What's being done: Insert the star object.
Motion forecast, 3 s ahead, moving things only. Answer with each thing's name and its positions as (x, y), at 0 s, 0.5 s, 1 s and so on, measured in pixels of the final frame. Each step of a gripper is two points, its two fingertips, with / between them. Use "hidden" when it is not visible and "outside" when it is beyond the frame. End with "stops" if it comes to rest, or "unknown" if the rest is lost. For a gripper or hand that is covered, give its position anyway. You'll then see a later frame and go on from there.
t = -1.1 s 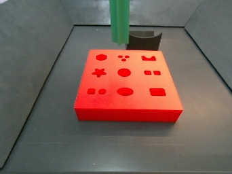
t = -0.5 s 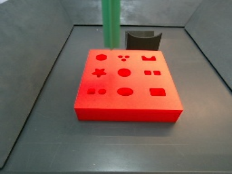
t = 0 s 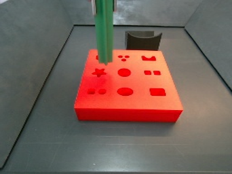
green star peg: (104, 31) (101, 36) (98, 42) (96, 44) (97, 44) (97, 48) (98, 55)
gripper: (111, 9)/(94, 13) (108, 23)/(91, 27) (106, 27)/(90, 30) (102, 29)/(86, 32) (103, 29)/(87, 32) (104, 29)/(87, 32) (106, 36)/(90, 38)

